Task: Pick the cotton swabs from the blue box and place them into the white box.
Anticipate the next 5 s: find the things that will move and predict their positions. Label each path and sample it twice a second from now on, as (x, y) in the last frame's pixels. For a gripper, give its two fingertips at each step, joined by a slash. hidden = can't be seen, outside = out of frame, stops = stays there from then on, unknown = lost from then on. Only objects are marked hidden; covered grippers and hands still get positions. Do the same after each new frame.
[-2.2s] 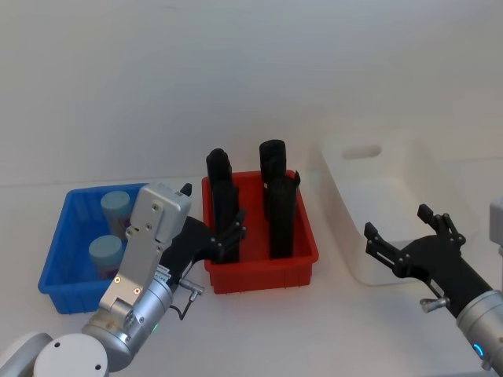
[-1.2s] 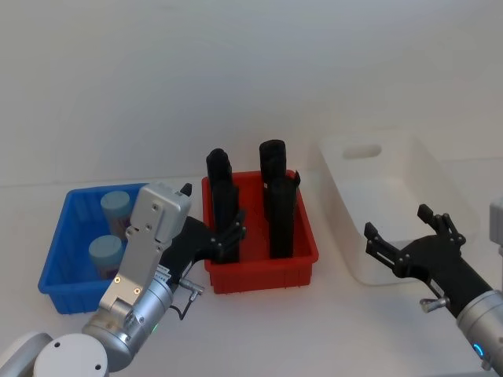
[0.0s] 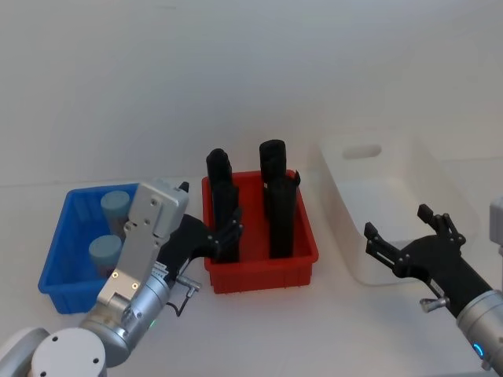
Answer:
cotton swab jar with blue lid: (108, 260) (108, 260) hidden hidden (108, 260) (109, 259) (111, 252) (124, 232) (153, 211) (191, 203) (212, 202)
robot's left gripper: (185, 190)/(236, 213) (161, 194)/(210, 214) (119, 209)/(167, 224) (88, 226)/(135, 238) (81, 237)/(127, 247) (84, 243)/(120, 250) (90, 242)/(120, 247) (104, 210)/(135, 218) (135, 183)/(165, 196) (176, 174)/(205, 190) (201, 172)/(228, 191)

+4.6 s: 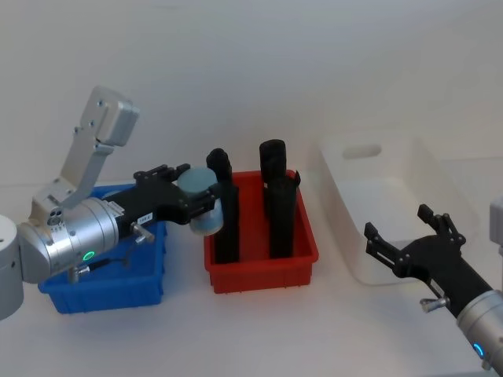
cotton swab jar with blue lid: (201, 201) (215, 202) (220, 202) (222, 203) (221, 204) (221, 204) (221, 204) (224, 200) (227, 195) (232, 192) (250, 188)
robot's left gripper: (188, 173)/(215, 191) (204, 172)/(231, 191) (209, 172)/(235, 192) (210, 172)/(237, 192) (211, 172)/(237, 192) (211, 172)/(237, 192) (211, 172)/(237, 192) (211, 172)/(237, 192) (210, 172)/(237, 191) (204, 168)/(243, 197) (204, 168)/(243, 197)
robot's right gripper: (368, 228)/(419, 210) (366, 228)/(416, 210) (335, 236)/(383, 210) (280, 251)/(322, 216) (228, 263)/(264, 221) (207, 254)/(242, 213) (201, 247)/(236, 207) (203, 233)/(237, 199) (210, 218)/(234, 197) (214, 212)/(238, 192) (232, 204)/(258, 185)

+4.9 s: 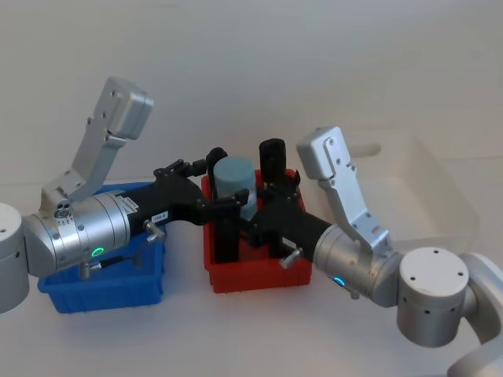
cotton swab jar with blue lid: (237, 191) (288, 181) (359, 176) (377, 182) hidden hidden hidden hidden (395, 229) stops
robot's left gripper: (204, 168)/(243, 197) (204, 168)/(243, 197) (204, 168)/(243, 197) (204, 168)/(243, 197) (204, 168)/(243, 197) (204, 168)/(243, 197) (204, 168)/(243, 197) (204, 168)/(243, 197) (201, 174)/(243, 202) (196, 180)/(242, 207) (190, 188)/(240, 213)
robot's right gripper: (221, 208)/(247, 188) (272, 195)/(299, 179) (342, 188)/(370, 178) (360, 194)/(387, 185) (344, 205)/(372, 196) (334, 201)/(373, 188) (340, 175)/(382, 160) (348, 155)/(393, 140) (354, 173)/(401, 157) (362, 197)/(410, 180) (367, 220)/(417, 202)

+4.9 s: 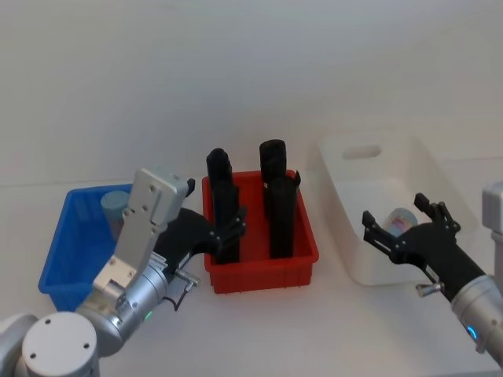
black folded umbrella: (282, 217) (282, 217) (282, 217) (282, 217) (282, 217) (282, 217) (282, 217) (282, 217) (282, 215) (282, 197) (298, 171)
robot's right gripper: (366, 217)/(416, 199) (368, 228)/(419, 210) (368, 228)/(419, 209) (367, 228)/(417, 209) (344, 223)/(390, 201) (308, 214)/(348, 190) (279, 209)/(316, 184) (264, 208)/(298, 184) (263, 200)/(282, 186) (265, 179)/(284, 167) (279, 149)/(300, 137)

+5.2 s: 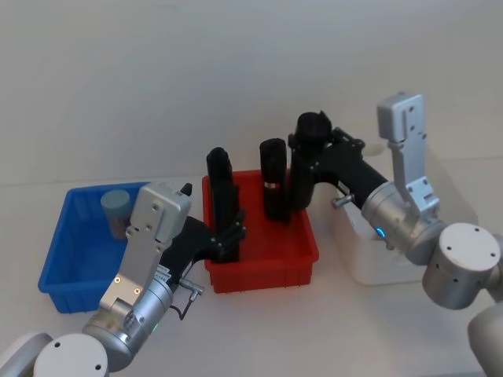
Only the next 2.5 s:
black folded umbrella: (307, 161) (342, 162) (376, 162) (380, 179) (378, 199) (375, 220)
robot's right gripper: (291, 138)/(313, 128) (337, 125)/(361, 116) (368, 133)/(393, 125) (368, 147)/(406, 137) (362, 148)/(411, 134) (361, 145)/(410, 132)

